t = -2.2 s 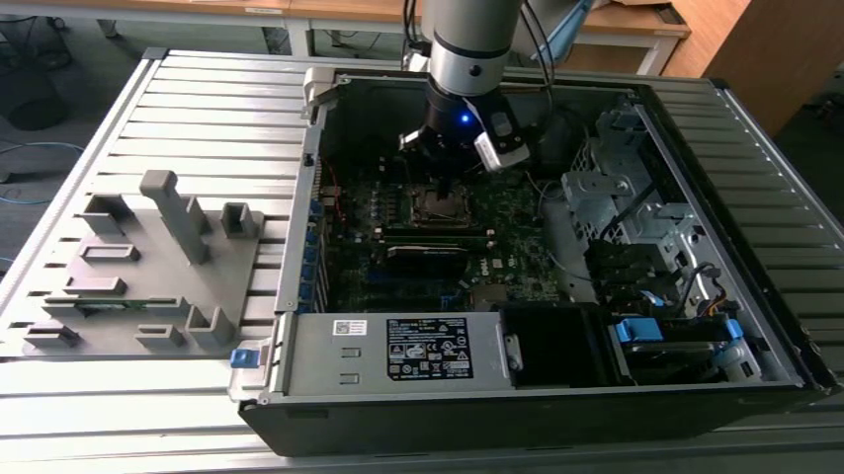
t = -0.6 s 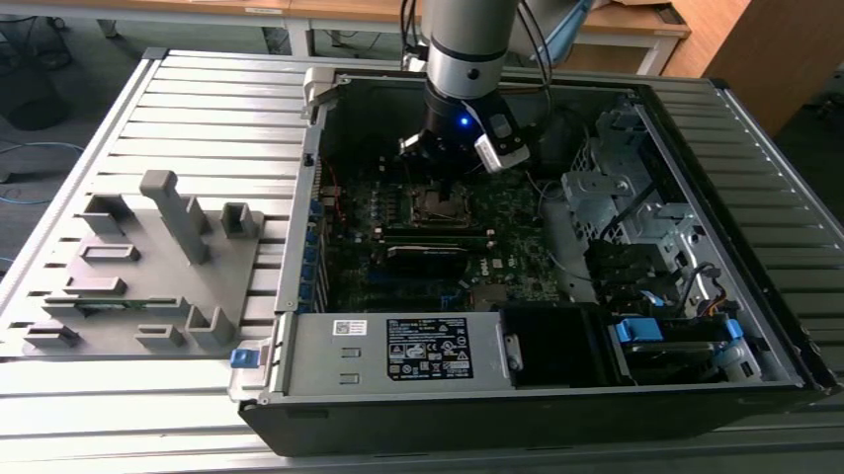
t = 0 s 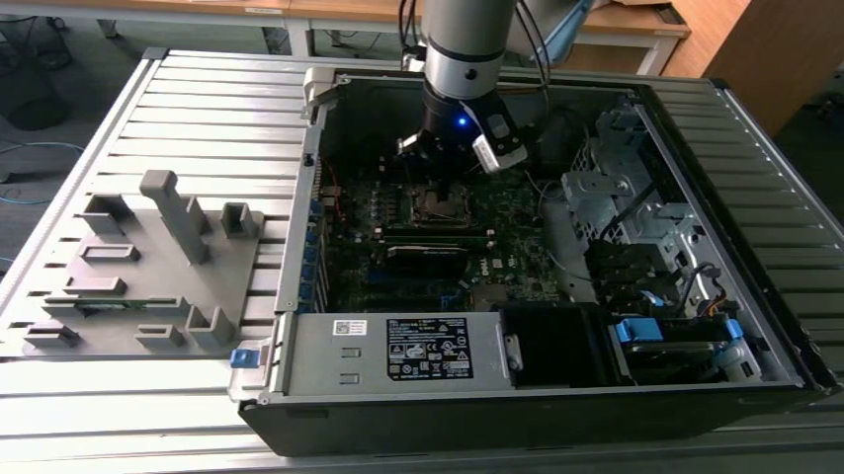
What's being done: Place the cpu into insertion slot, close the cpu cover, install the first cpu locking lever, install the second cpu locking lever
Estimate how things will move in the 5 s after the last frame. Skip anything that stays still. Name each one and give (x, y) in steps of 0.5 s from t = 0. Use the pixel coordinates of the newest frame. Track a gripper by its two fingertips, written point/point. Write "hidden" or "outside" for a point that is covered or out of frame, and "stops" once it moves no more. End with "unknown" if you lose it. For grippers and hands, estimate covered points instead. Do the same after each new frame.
gripper: (446, 197)/(446, 197) (442, 198)/(442, 198) (442, 198)/(442, 198) (439, 198)/(438, 198) (437, 199)/(437, 199) (432, 200)/(431, 200) (428, 203)/(428, 203) stops

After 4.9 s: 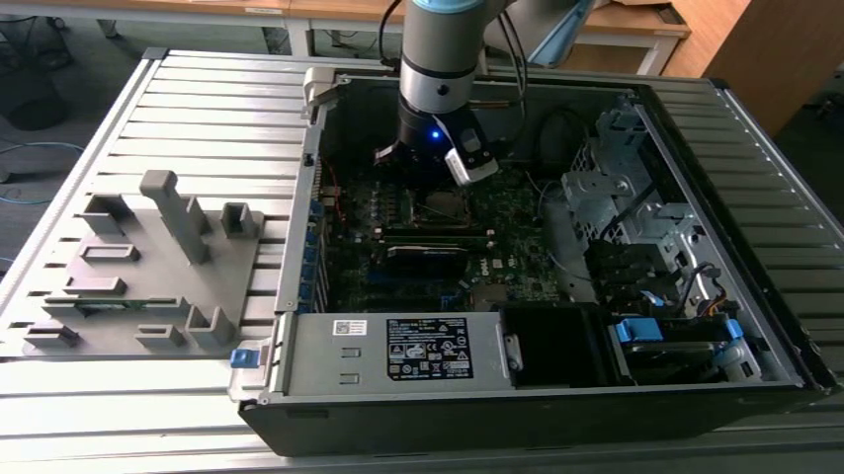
gripper: (423, 207)/(423, 207) (423, 207)/(423, 207) (424, 204)/(423, 204) (424, 200)/(424, 200) (425, 199)/(424, 199) (428, 199)/(427, 199) (432, 200)/(432, 200) (439, 200)/(439, 200) stops

